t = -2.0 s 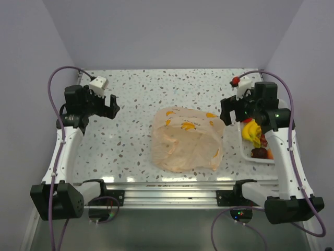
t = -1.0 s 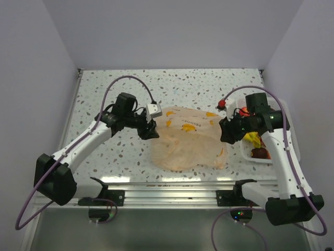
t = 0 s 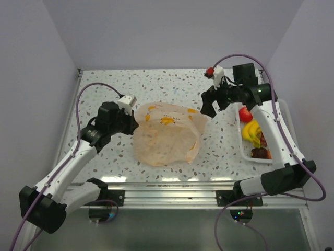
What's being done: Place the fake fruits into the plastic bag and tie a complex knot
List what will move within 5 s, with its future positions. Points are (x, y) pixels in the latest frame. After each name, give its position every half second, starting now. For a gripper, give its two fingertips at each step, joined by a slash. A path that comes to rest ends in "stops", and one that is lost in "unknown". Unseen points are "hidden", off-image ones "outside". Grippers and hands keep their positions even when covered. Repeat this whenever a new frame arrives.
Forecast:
translucent orange plastic bag: (168, 134) (167, 132) (166, 119) (163, 111) (163, 110) (169, 110) (180, 113) (179, 123) (177, 124) stops
robot's left gripper: (138, 124)/(138, 124) (140, 123)/(140, 123) (138, 122)/(139, 122) (134, 111)/(148, 125) (140, 98)/(152, 113) (158, 97)/(158, 97) (162, 105)/(162, 105) (158, 114)/(158, 114) stops
robot's right gripper: (202, 112)/(213, 99) (194, 146)/(200, 138) (196, 109)/(196, 109) (192, 100)/(192, 100) (188, 100)/(188, 100) (189, 84)/(190, 81) (204, 65)/(220, 55) (224, 81)/(241, 70) (252, 121)/(268, 116) (245, 116)/(258, 113) (241, 115)/(254, 112)

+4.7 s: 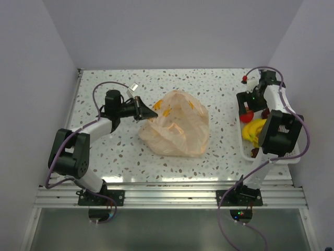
translucent orange plastic bag: (176, 124) (176, 124) (175, 125) (175, 125) (174, 124) (171, 122) (167, 119) (168, 120) (170, 120) (174, 113) (178, 106)
bright red apple: (246, 115) (246, 115) (221, 117) (196, 118) (181, 115) (180, 108) (181, 116) (182, 130) (177, 131) hidden hidden
robot's right gripper: (240, 115)/(254, 111) (242, 114)/(252, 112) (251, 100)/(263, 98) (217, 107)/(224, 95) (174, 127)/(178, 117) (180, 108)/(188, 99) (174, 112)/(186, 101) (198, 111)/(206, 105) (202, 126)/(211, 130) (192, 130)/(199, 133) (202, 120)/(202, 120)

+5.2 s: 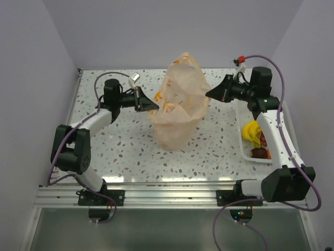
translucent orange plastic bag: (181, 103) (179, 115) (180, 115) (180, 115) (180, 115) (181, 115) (181, 115) (181, 115) (180, 115) (180, 115) (178, 119)
yellow banana bunch: (257, 131) (257, 131) (257, 131) (257, 131) (257, 131) (257, 132) (256, 125) (255, 92) (222, 67) (190, 90) (182, 116)
robot's left gripper: (159, 107)/(159, 107) (154, 114)/(154, 114) stops
robot's right gripper: (207, 95)/(207, 95) (201, 114)/(201, 114) (211, 102)/(224, 99) (255, 115)/(273, 116) (253, 137)/(269, 139) (247, 142)/(261, 143) (250, 137)/(255, 138) (255, 107)/(259, 107) (220, 95)/(222, 92) (193, 116)/(193, 116) (185, 118)/(186, 121)

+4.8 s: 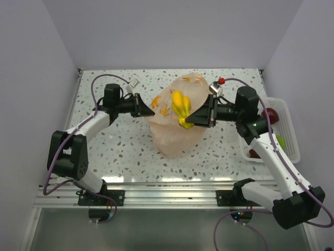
translucent orange plastic bag: (179, 115) (176, 127) stops
yellow banana bunch: (182, 108) (184, 135) (184, 139) (183, 142) stops
dark red apple: (270, 116) (270, 116) (270, 116) (270, 116) (270, 116) (268, 115) (258, 100) (237, 65) (183, 107) (177, 131) hidden
robot's right gripper: (186, 119)/(187, 121) (185, 109)/(188, 114) (219, 94)/(231, 91) (261, 120)/(276, 119) (262, 115)/(278, 113) (259, 115)/(274, 112) (259, 113)/(273, 110) (232, 64)/(246, 56) (171, 119)/(178, 111) (174, 115)/(186, 104) (212, 89)/(228, 78)

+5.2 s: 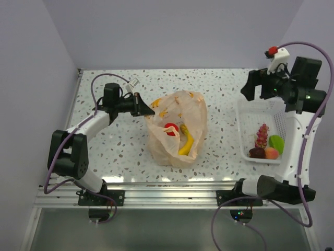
red grape bunch: (262, 136) (262, 136) (262, 136) (260, 136) (260, 136) (267, 110) (251, 74) (179, 105) (183, 124) (183, 134) (183, 139)
robot's right gripper: (243, 90)/(263, 85) (256, 136)/(274, 139) (254, 134)/(270, 138) (251, 133)/(264, 136) (253, 134)/(260, 135) (264, 107)/(268, 108) (248, 71)/(252, 70) (177, 103)/(179, 100) (177, 115)/(187, 102) (222, 96)/(241, 82) (278, 126)/(296, 125)

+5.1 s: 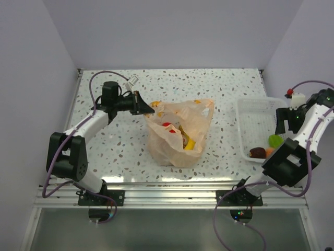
green starfruit: (277, 143) (276, 143) (275, 142) (269, 126) (247, 96) (190, 133) (183, 135) stops
orange peach: (272, 153) (272, 153) (272, 153) (270, 153) (269, 153) (269, 153) (269, 153) (269, 153) (269, 153) (244, 127) (221, 103)
robot's right gripper: (277, 133)/(293, 132) (272, 144)/(287, 142) (267, 143)/(281, 141) (272, 136)/(276, 135) (246, 90)/(250, 88) (188, 124)/(198, 114) (250, 111)/(268, 105) (266, 152)/(284, 150) (266, 158)/(280, 156) (275, 132)/(286, 131) (203, 120)/(209, 112)

